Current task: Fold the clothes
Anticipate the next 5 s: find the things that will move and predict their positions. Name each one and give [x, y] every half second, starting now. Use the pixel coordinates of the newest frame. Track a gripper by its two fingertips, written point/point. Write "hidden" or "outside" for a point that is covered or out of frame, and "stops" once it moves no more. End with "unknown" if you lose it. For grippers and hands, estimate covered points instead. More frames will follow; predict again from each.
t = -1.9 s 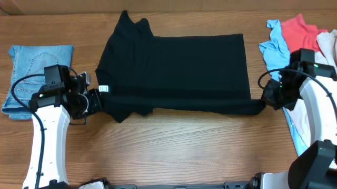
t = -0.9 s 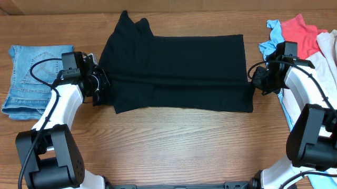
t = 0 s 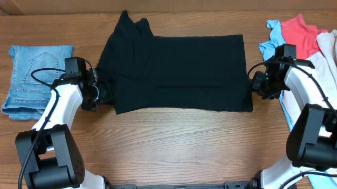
black t-shirt: [170, 71] [170, 71] [170, 71] [170, 71] [166, 70] [162, 71] stops
robot's left gripper: [101, 101]/[113, 94] [94, 102]/[107, 96] [94, 105]/[106, 99] [99, 101]/[101, 100] [89, 94]/[89, 94] [79, 105]/[86, 102] [67, 93]/[79, 88] [97, 92]/[107, 88] [105, 93]/[117, 90] [106, 97]/[118, 94] [109, 102]/[117, 99]
robot's right gripper: [249, 90]/[258, 93] [248, 92]/[257, 96] [246, 93]/[252, 95] [241, 97]/[247, 99] [239, 97]/[245, 99] [238, 97]/[243, 99] [238, 97]/[244, 100] stops

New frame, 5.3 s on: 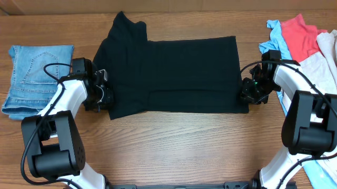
black t-shirt: [163, 73] [163, 73] [163, 73] [164, 72] [164, 70] [164, 69] [164, 70] [164, 72] [165, 74] [166, 80] [168, 85]
robot's left gripper: [111, 101]/[114, 100] [104, 101]/[112, 98] [107, 102]/[114, 100] [108, 105]/[114, 103] [112, 103]/[112, 103] [109, 81]/[109, 81] [109, 90]/[111, 89] [110, 85]/[110, 85] [105, 79]/[114, 76] [109, 101]/[118, 98] [108, 123]/[112, 121]
robot's right gripper: [238, 99]/[244, 102] [238, 99]/[244, 102] [238, 99]/[244, 102] [238, 99]/[244, 102] [238, 99]/[244, 102] [238, 99]/[244, 102] [238, 99]/[244, 102] [238, 99]/[244, 102] [239, 100]/[246, 103] [240, 101]/[247, 104] [244, 111]/[251, 114]

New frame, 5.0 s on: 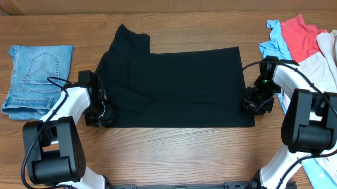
black t-shirt: [168, 86] [165, 92] [163, 92] [163, 92] [163, 93] [163, 93] [164, 93] [164, 94] [164, 95] [166, 98] [170, 106]
robot's left gripper: [108, 124]/[111, 122] [105, 130]/[105, 130] [87, 77]/[105, 71] [94, 50]/[109, 44] [104, 55]/[116, 52] [113, 62]/[115, 62] [112, 64]/[114, 63] [113, 63]/[113, 63] [111, 60]/[111, 60] [106, 59]/[106, 59] [105, 79]/[105, 78]
robot's right gripper: [244, 112]/[251, 116] [248, 112]/[256, 115] [256, 75]/[269, 79] [254, 79]/[267, 83] [254, 80]/[267, 84] [248, 77]/[260, 80] [226, 54]/[239, 55] [231, 57]/[232, 57] [239, 53]/[239, 53] [249, 72]/[249, 72] [258, 82]/[258, 82]

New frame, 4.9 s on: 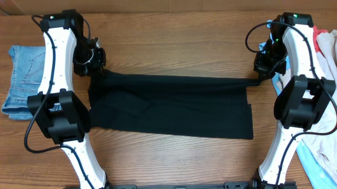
black t-shirt: [170, 106] [170, 109] [171, 112] [172, 113] [172, 113] [171, 113] [168, 113] [164, 113] [161, 113] [157, 112] [185, 104]
robot's left gripper: [104, 76]/[105, 76] [105, 91]/[106, 91] [110, 113]/[110, 112] [101, 118]/[106, 117] [100, 118]/[106, 117] [104, 95]/[109, 94] [120, 110]/[124, 109] [108, 116]/[114, 114] [105, 116]/[116, 111] [100, 117]/[112, 111] [99, 119]/[112, 113]
robot's right gripper: [259, 81]/[259, 81] [259, 89]/[259, 89] [256, 105]/[256, 105] [256, 107]/[258, 107] [253, 119]/[257, 120] [251, 116]/[256, 118] [251, 116]/[257, 117] [244, 109]/[256, 114] [234, 115]/[246, 121] [228, 115]/[228, 115] [260, 89]/[260, 90]

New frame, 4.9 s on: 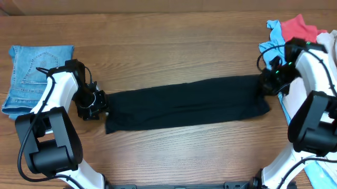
black t-shirt: [187, 104] [176, 104] [170, 105] stops
robot's left gripper: [100, 119]/[112, 113] [99, 119]/[112, 113] [99, 119]/[112, 113] [99, 120]/[113, 113] [99, 121]/[114, 113] [98, 120]/[114, 113] [98, 120]/[115, 113] [103, 120]/[117, 114] [116, 122]/[128, 118] [120, 127]/[127, 124] [122, 128]/[123, 127]
robot's right gripper: [258, 94]/[258, 94] [220, 89]/[221, 90] [187, 104]/[187, 104] [179, 100]/[184, 98] [176, 95]/[181, 92] [201, 89]/[207, 87] [182, 93]/[188, 91] [178, 97]/[186, 94] [163, 97]/[171, 90] [158, 105]/[166, 98] [160, 96]/[160, 96]

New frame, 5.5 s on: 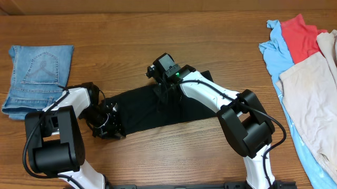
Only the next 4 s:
black t-shirt: [167, 104] [167, 104] [167, 104] [163, 105] [150, 104] [119, 97] [123, 97] [129, 101] [129, 101]
robot's left gripper: [120, 138]/[125, 136] [117, 136]/[120, 135] [101, 116]/[121, 108] [114, 117]/[119, 115] [97, 113]/[97, 113] [70, 78]/[70, 78] [117, 79]/[118, 78] [133, 95]/[134, 95] [141, 89]/[153, 89]
robot's right gripper: [160, 93]/[160, 93] [160, 98]/[167, 93] [178, 64]/[191, 56] [194, 65]/[207, 60] [206, 64]/[219, 60] [212, 64]/[226, 61] stops

